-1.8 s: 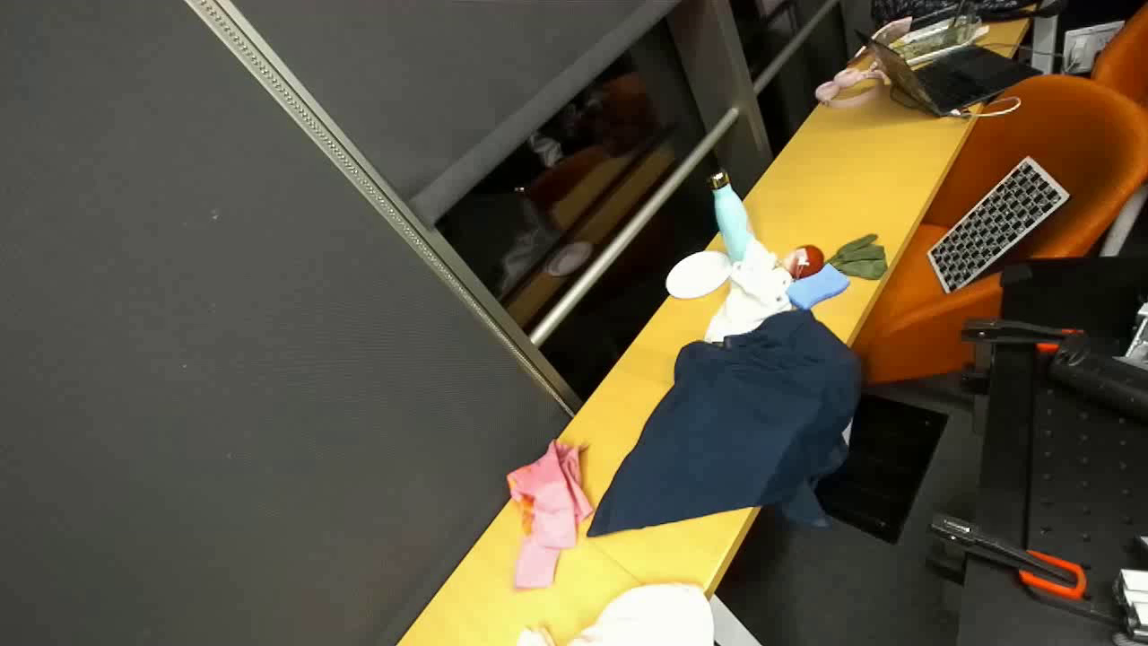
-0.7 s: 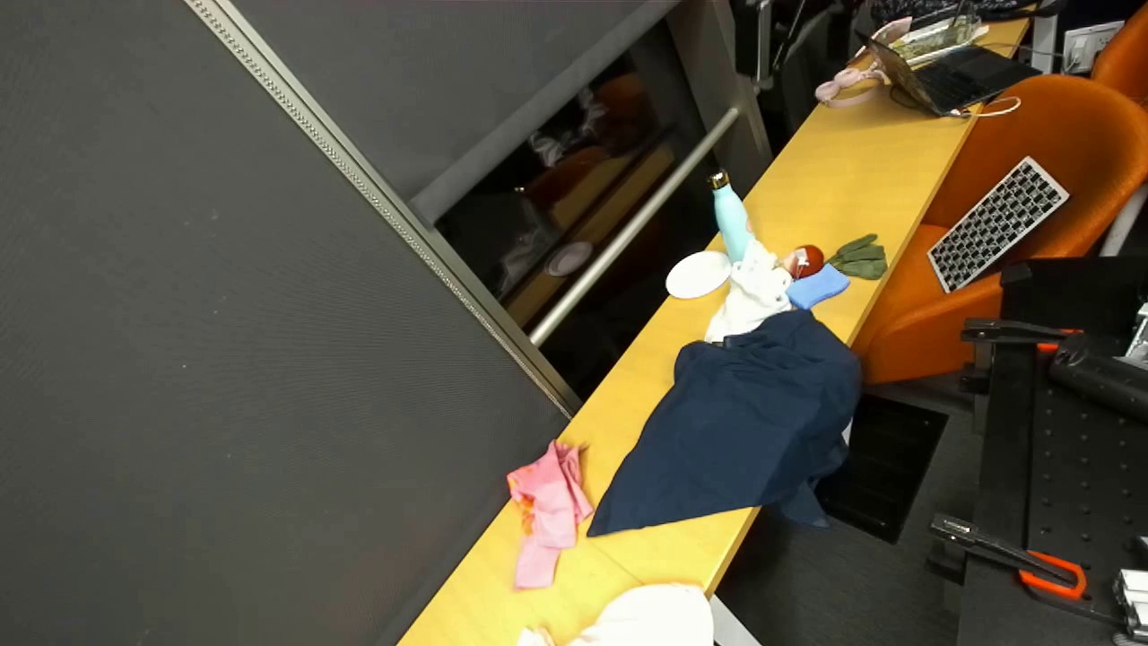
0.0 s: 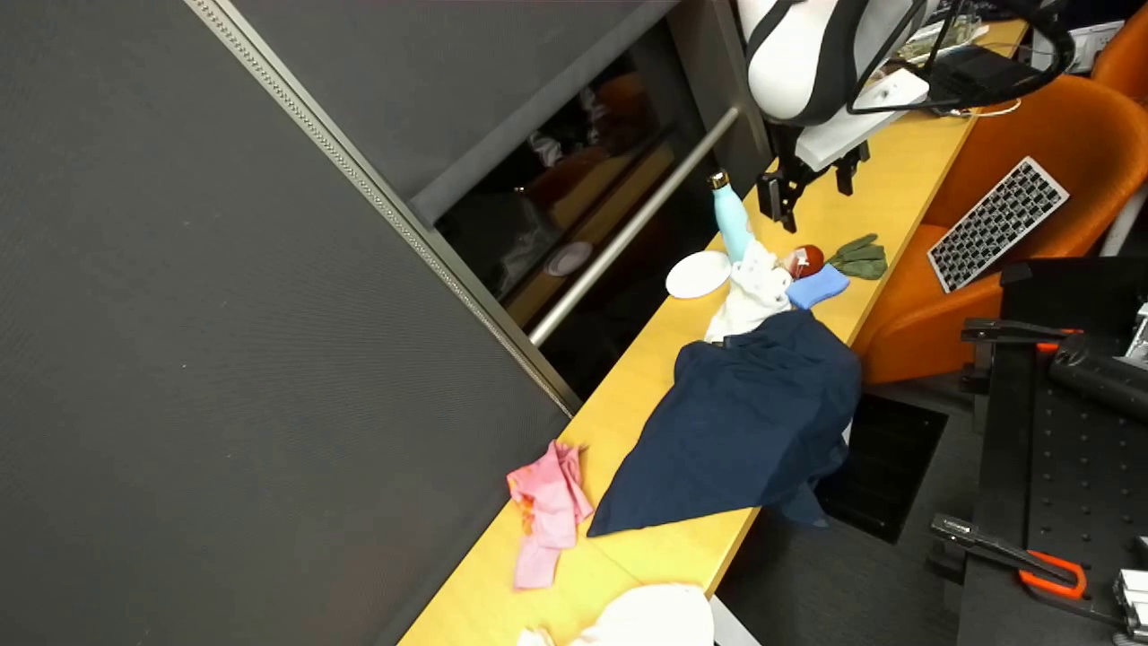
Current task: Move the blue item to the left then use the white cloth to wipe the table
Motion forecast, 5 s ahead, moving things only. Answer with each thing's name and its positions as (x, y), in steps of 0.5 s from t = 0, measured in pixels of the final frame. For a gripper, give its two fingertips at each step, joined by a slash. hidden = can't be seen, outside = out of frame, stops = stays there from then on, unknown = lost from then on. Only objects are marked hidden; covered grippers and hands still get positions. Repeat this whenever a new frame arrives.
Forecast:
navy blue garment: (743, 427) (743, 427) (743, 427) (743, 427) (743, 427) (744, 427) (741, 426) (719, 417) (696, 416) (669, 467) (642, 517)
pink cloth: (547, 510) (547, 510) (547, 510) (547, 510) (547, 510) (547, 510) (547, 510) (547, 510) (545, 513) (531, 535) (517, 557)
gripper: (843, 192)/(793, 227) (821, 248)/(776, 278) (800, 271)/(757, 301) (763, 317)/(724, 341) (751, 365)/(716, 388) (745, 379)/(719, 396) (714, 384)/(708, 387) (667, 352)/(665, 353) (612, 342)/(610, 343) (536, 436)/(534, 437) (513, 539)/(511, 542)

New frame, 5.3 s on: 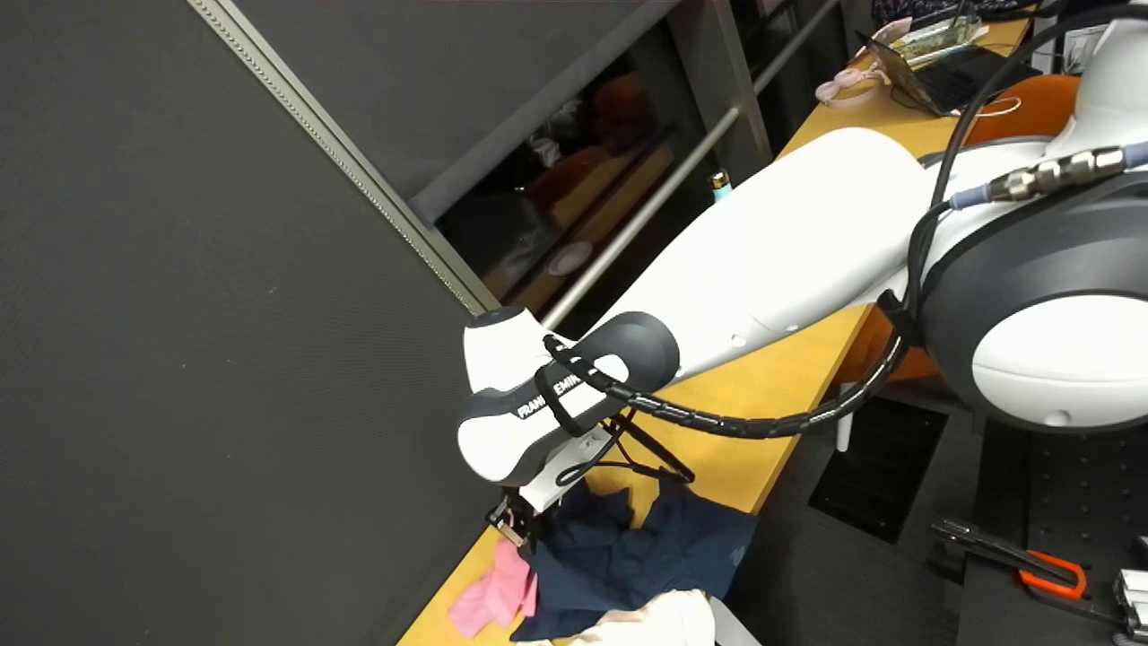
small white cloth: hidden hidden (750, 298) (750, 298) (750, 298) (750, 300) (750, 304) (729, 319) (666, 352) (627, 371) (674, 384)
gripper: (549, 528)/(531, 545) (569, 461)/(531, 494) (617, 359)/(580, 389) (697, 293)/(660, 316) (752, 281)/(714, 302) (787, 291)/(749, 311) (785, 300)/(765, 310) (742, 328)/(740, 330) (656, 336)/(653, 338) (596, 343)/(593, 344) (671, 360)/(668, 361)

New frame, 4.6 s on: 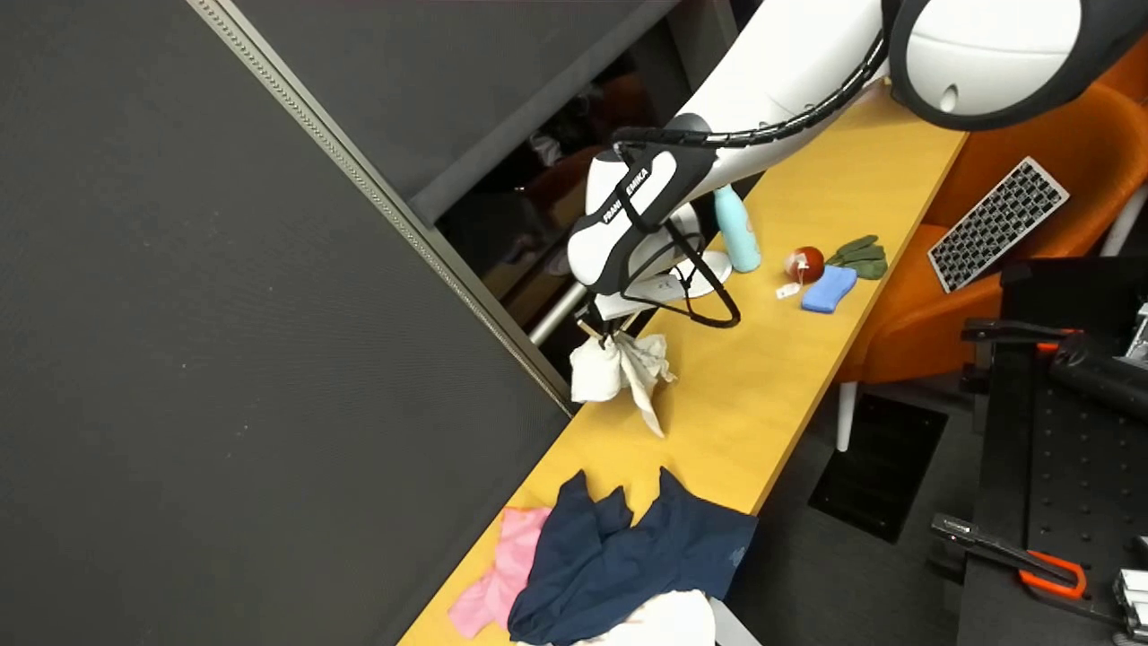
small white cloth: (622, 373) (686, 387) (700, 399) (711, 411) (721, 424) (706, 423) (691, 422) (686, 414) (699, 395) (717, 374) (719, 372)
gripper: (608, 344)/(605, 345) (682, 369)/(679, 370) (706, 388)/(703, 389) (739, 387)/(736, 389) (729, 414)/(727, 416) (721, 426)/(719, 428) (697, 411)/(695, 413) (691, 402)/(688, 405) (702, 379)/(700, 381) (728, 362)/(726, 364) (733, 359)/(731, 361)

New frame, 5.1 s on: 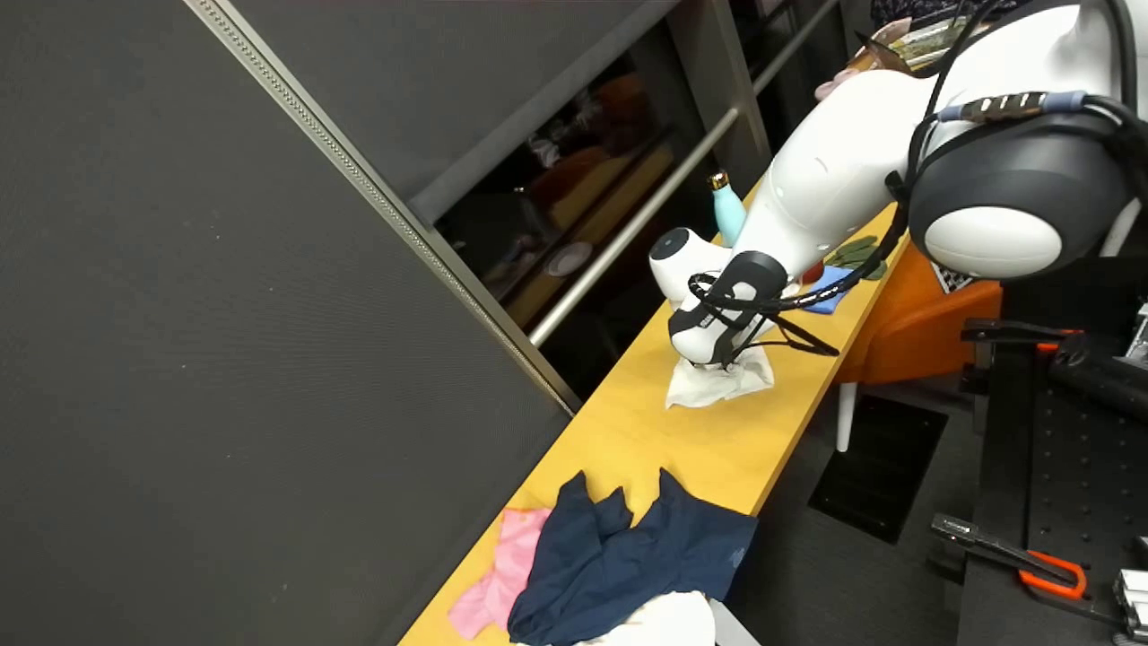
small white cloth: (717, 373) (702, 424) (699, 453) (714, 432) (731, 391) (735, 367) (717, 388) (670, 469) (664, 481) (676, 449) (689, 418)
gripper: (731, 365)/(728, 367) (713, 415)/(710, 417) (705, 459)/(703, 462) (717, 431)/(715, 434) (762, 362)/(759, 364) (778, 333)/(775, 334) (725, 376)/(722, 378) (677, 464)/(674, 466) (671, 482)/(669, 485) (696, 431)/(688, 439) (736, 396)/(711, 420)

